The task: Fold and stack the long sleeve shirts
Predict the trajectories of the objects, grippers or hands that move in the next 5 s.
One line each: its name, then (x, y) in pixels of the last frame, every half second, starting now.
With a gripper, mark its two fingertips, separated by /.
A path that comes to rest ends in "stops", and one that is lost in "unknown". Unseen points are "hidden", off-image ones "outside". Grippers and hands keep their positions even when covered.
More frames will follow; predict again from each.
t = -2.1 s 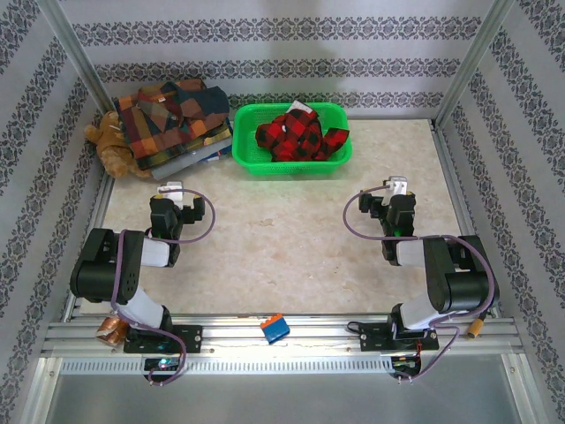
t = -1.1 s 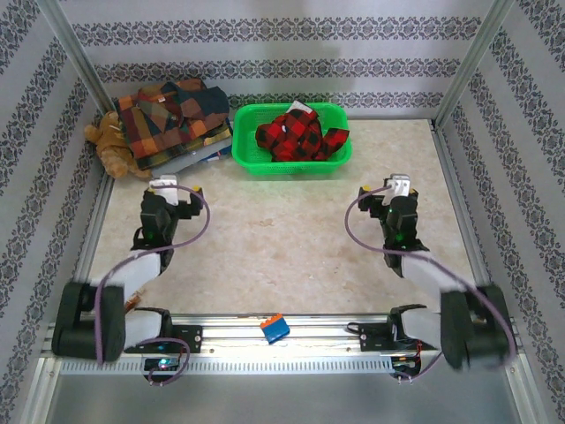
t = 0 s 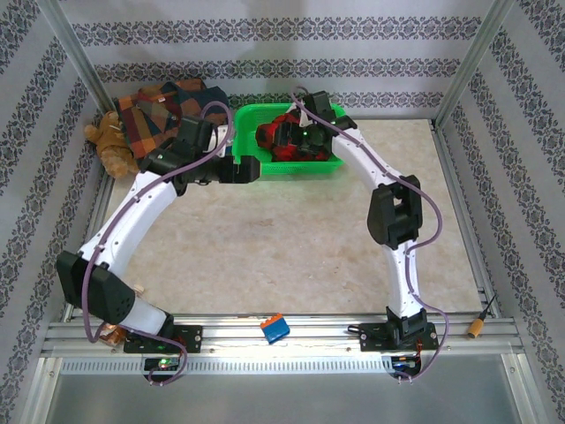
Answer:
red and black plaid shirt: (298, 137) (298, 138) (297, 139) (295, 121) (303, 112) (312, 111) (311, 115) (309, 118) (301, 119) (290, 133) (275, 191)
robot's left gripper: (227, 170)/(256, 170) (208, 190)/(239, 191) (201, 196)/(233, 196) (206, 168)/(235, 163) (251, 147)/(269, 135) (282, 151)/(306, 152) (266, 148)/(286, 156) (254, 116)/(255, 117) (228, 50)/(229, 50) (221, 52)/(221, 53) (245, 172)/(245, 172)
robot's right gripper: (280, 138)/(300, 144) (286, 142)/(301, 144) (288, 128)/(288, 128) (291, 7)/(291, 7) outside (331, 7)/(331, 7) (335, 5)/(335, 5) (368, 33)/(368, 33) (446, 32)/(446, 33) (504, 18)/(505, 18) (334, 121)/(335, 121)

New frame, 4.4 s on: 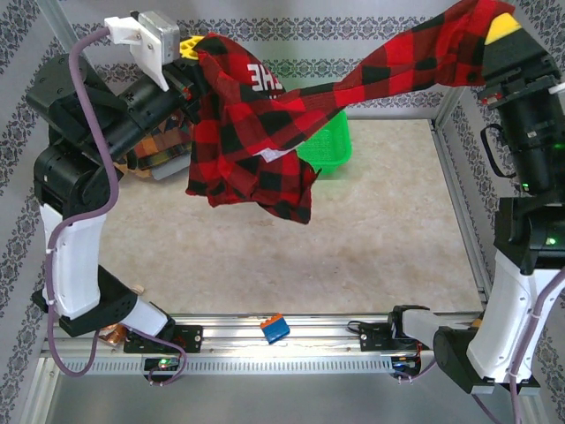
red and black plaid shirt: (293, 119) (277, 185) (267, 215) (269, 214) (270, 213) (271, 215) (271, 216) (271, 216) (271, 216) (271, 216) (269, 211)
green plastic basket: (291, 138) (291, 138) (294, 139) (332, 150) (371, 161) (412, 164) (428, 158) stops
robot's left gripper: (218, 44)/(219, 45) (251, 129)/(251, 129) (232, 221)/(233, 221) (233, 222)/(234, 222) (234, 218)/(234, 218) (241, 210)/(241, 211) (243, 206)/(252, 207) (192, 206)/(217, 194) (206, 261)/(227, 248) (209, 249)/(225, 238) (214, 237)/(222, 232)
robot's right gripper: (500, 18)/(500, 18) (378, 80)/(378, 80) (321, 150)/(344, 158) (335, 156)/(350, 162) (375, 185)/(377, 187) (418, 218)/(417, 222) (419, 187)/(413, 206) (372, 162)/(388, 190) (279, 250)/(306, 244) (279, 263)/(302, 250) (280, 265)/(301, 251)

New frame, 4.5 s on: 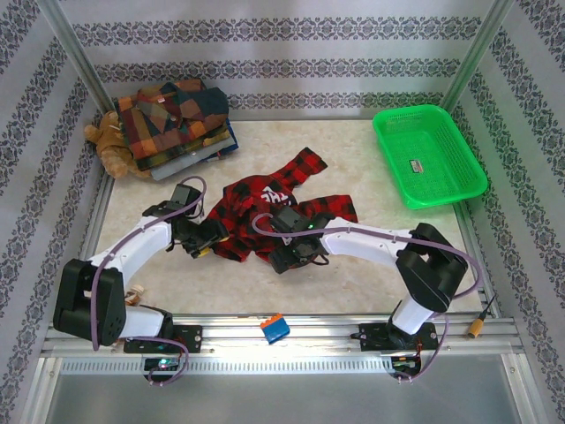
red and black plaid shirt: (271, 216) (269, 212) (267, 207) (257, 193) (235, 147) (234, 165) (250, 218) (262, 228) (268, 229) (270, 224) (273, 218)
robot's left gripper: (209, 249)/(225, 238) (214, 237)/(222, 232) (216, 221)/(217, 221) (204, 170)/(205, 170) (139, 69)/(139, 68) (90, 65)/(91, 65) (152, 169)/(154, 167) (165, 198)/(191, 181) (207, 251)/(231, 237) (206, 267)/(229, 254) (205, 269)/(228, 256)
robot's right gripper: (279, 263)/(302, 250) (280, 265)/(301, 251) (290, 255)/(291, 254) (296, 220)/(296, 220) (326, 120)/(326, 120) (361, 118)/(361, 118) (357, 177)/(362, 182) (346, 178)/(369, 187) (298, 231)/(319, 227) (305, 219)/(306, 219) (316, 142)/(317, 142)

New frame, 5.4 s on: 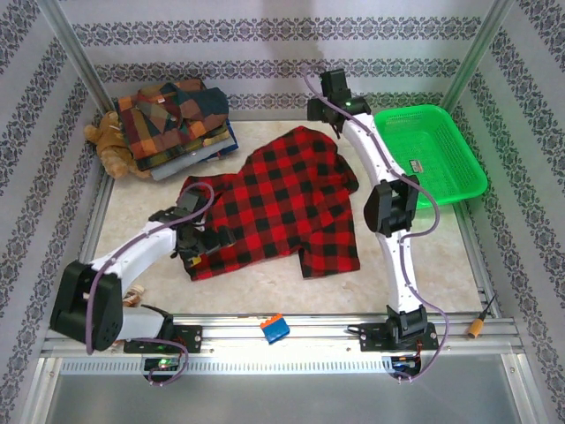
robot's left gripper: (202, 258)/(229, 244) (189, 262)/(215, 243) (193, 284)/(212, 264) (195, 284)/(197, 282) (189, 269)/(190, 269) (190, 269)/(190, 269) (184, 277)/(195, 261) (192, 279)/(196, 274) (190, 267)/(190, 266) stops
robot's right gripper: (315, 109)/(335, 110) (340, 215)/(364, 218) (347, 255)/(369, 263) (353, 261)/(356, 262) (357, 261)/(372, 269) (348, 253)/(360, 258) (352, 256)/(352, 256) (351, 257)/(351, 258) (351, 252)/(355, 254) (341, 263)/(357, 269) (352, 262)/(352, 262)

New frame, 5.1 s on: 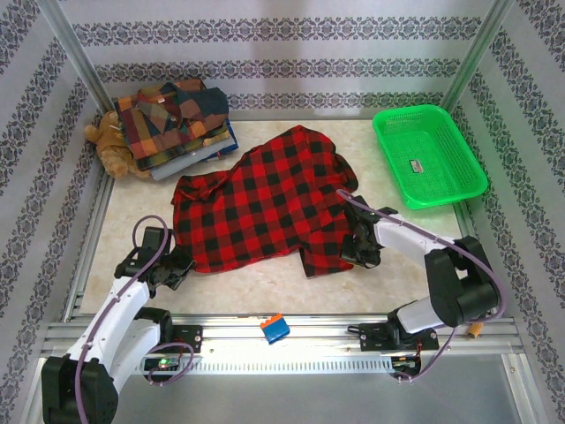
red and black plaid shirt: (274, 205) (272, 201) (269, 195) (270, 191) stops
robot's left gripper: (191, 265)/(191, 265) (190, 249)/(190, 249) (185, 239)/(186, 238) (180, 237)/(180, 236) (180, 227)/(180, 227) (175, 223)/(186, 206) (187, 202)/(207, 184) (227, 223)/(246, 214) (226, 230)/(245, 222) (223, 234)/(241, 225) (220, 228)/(237, 219)
robot's right gripper: (352, 261)/(353, 261) (354, 229)/(354, 229) (344, 191)/(344, 192) (346, 181)/(347, 181) (341, 171)/(342, 171) (326, 163)/(342, 169) (334, 179)/(357, 185) (298, 229)/(313, 228) (302, 223)/(310, 223) (310, 217)/(311, 217) (320, 222)/(320, 222)

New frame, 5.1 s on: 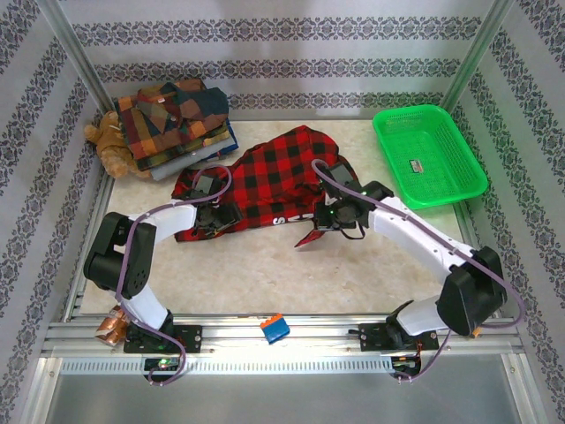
robot's left gripper: (220, 228)/(237, 219) (217, 228)/(239, 217) (218, 226)/(240, 213) (219, 228)/(241, 216) (216, 235)/(238, 222) (219, 210)/(238, 197) (225, 210)/(246, 203) (234, 193)/(253, 193) (245, 189)/(245, 189) (238, 212)/(238, 212) (227, 224)/(228, 224)
robot's right gripper: (321, 222)/(321, 222) (307, 203)/(308, 203) (289, 153)/(290, 154) (265, 121)/(266, 121) (264, 141)/(265, 141) (253, 165)/(254, 165) (252, 169)/(253, 169) (253, 172)/(253, 173) (250, 171)/(255, 174) (287, 151)/(308, 157) (290, 183)/(310, 186)

